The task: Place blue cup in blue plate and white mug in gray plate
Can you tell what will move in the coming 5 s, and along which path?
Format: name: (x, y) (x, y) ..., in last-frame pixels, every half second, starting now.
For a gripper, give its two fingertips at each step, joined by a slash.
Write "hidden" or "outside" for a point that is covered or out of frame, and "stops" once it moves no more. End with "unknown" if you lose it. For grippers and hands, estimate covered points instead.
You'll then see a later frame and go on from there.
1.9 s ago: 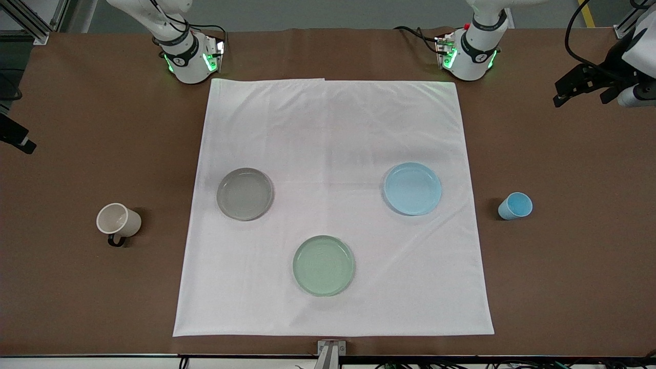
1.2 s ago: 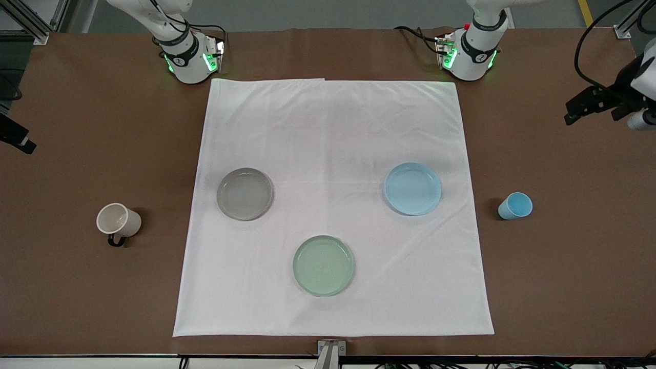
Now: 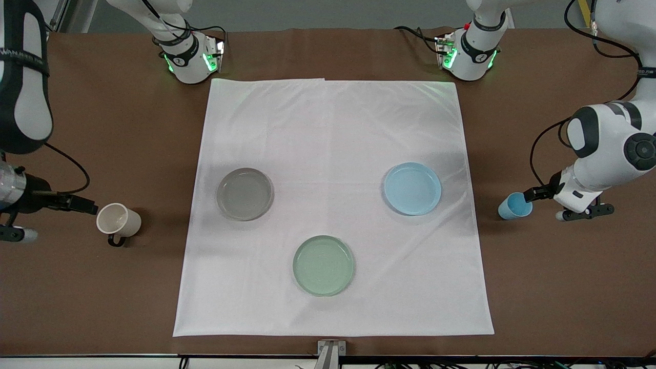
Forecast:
blue cup: (516, 206) (516, 206) (506, 204) (455, 194) (419, 189) (410, 188) stops
white mug with black handle: (119, 222) (119, 222) (119, 222) (119, 222) (119, 222) (118, 222) (118, 222) (128, 222) (162, 218) (217, 202) (237, 194)
robot's left gripper: (527, 200)/(549, 196) (519, 199)/(530, 197) (521, 201)/(522, 201) (464, 188)/(464, 188) (419, 180)/(420, 179) (412, 190)/(429, 181) (453, 216)/(480, 202) (528, 207)/(564, 196) (580, 168)/(622, 158) (595, 125)/(642, 121) (582, 110)/(627, 105)
robot's right gripper: (60, 206)/(94, 210) (85, 238)/(115, 238) (97, 239)/(125, 238) (96, 240)/(122, 239) (102, 240)/(121, 239) (109, 240)/(118, 239) (115, 240)/(118, 240) (126, 239)/(129, 238) (175, 234)/(178, 231) (237, 210)/(238, 207) (254, 197)/(255, 194)

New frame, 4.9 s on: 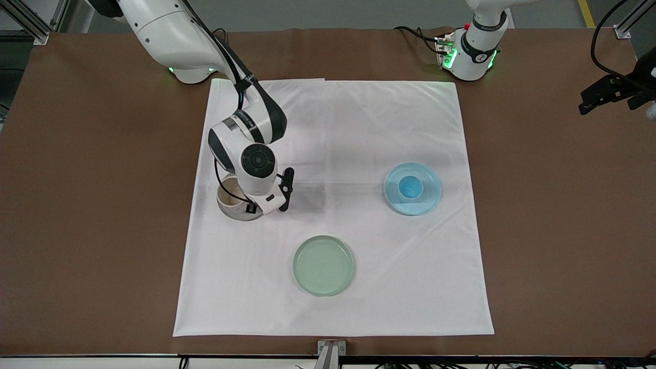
robot's left gripper: (582, 112)/(627, 107) (586, 108)/(631, 103) (574, 114)/(618, 110) (555, 118)/(598, 115) (553, 112)/(596, 109) (553, 112)/(596, 109) (554, 110)/(597, 107) (555, 110)/(598, 107) (555, 110)/(598, 107) (560, 110)/(604, 106) (565, 113)/(607, 109)
robot's right gripper: (253, 198)/(254, 195) (253, 192)/(253, 189) (256, 194)/(256, 191) (255, 200)/(257, 184) (230, 206)/(242, 180) (140, 207)/(175, 201) (100, 198)/(137, 202) (67, 194)/(103, 201) (47, 171)/(86, 179) (43, 170)/(83, 175) (17, 151)/(60, 156)

